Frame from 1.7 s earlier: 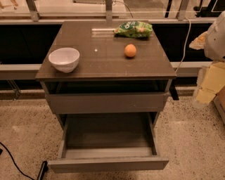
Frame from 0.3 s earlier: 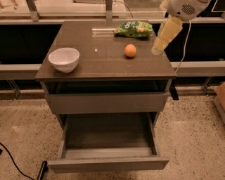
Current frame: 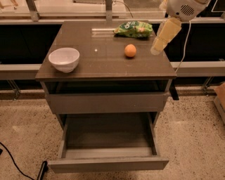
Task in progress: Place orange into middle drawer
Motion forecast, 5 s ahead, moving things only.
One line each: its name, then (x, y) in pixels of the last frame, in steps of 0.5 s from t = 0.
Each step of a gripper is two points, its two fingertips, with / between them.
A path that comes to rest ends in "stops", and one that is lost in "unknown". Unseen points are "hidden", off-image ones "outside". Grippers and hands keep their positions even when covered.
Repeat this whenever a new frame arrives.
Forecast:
robot gripper with yellow fingers: (154, 53)/(160, 7) (148, 57)/(158, 30) (140, 55)/(154, 37) (135, 53)/(150, 37) (134, 54)/(149, 39) (130, 59)/(145, 38) (126, 63)/(142, 38) (123, 62)/(137, 40) (122, 58)/(131, 44) (122, 56)/(127, 47) (123, 57)/(129, 47)

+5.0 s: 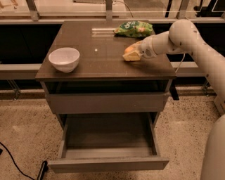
orange: (130, 52) (134, 49) (139, 45) (137, 59) (135, 64) (134, 71) (133, 88) (134, 106) (134, 116) (135, 121) (134, 127)
robot gripper with yellow fingers: (123, 57)/(129, 47) (127, 54)/(132, 43) (131, 51)/(136, 39) (129, 65)/(134, 53) (127, 70)/(132, 58) (127, 77)/(131, 65) (127, 95)/(129, 82) (128, 114)/(129, 100) (129, 123)/(130, 110) (129, 127)/(131, 115) (129, 133)/(131, 121)

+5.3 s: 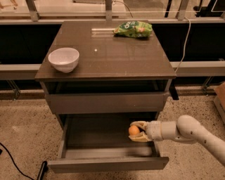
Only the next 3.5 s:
orange: (134, 131) (131, 133) (129, 135) (127, 135) (126, 136) (125, 136) (124, 137) (124, 138)
robot gripper with yellow fingers: (129, 137)/(131, 125) (126, 139)/(128, 128) (124, 140)/(126, 129) (123, 141)/(125, 130) (122, 141)/(124, 130) (121, 142)/(123, 131) (120, 143)/(122, 132) (122, 151)/(125, 125)

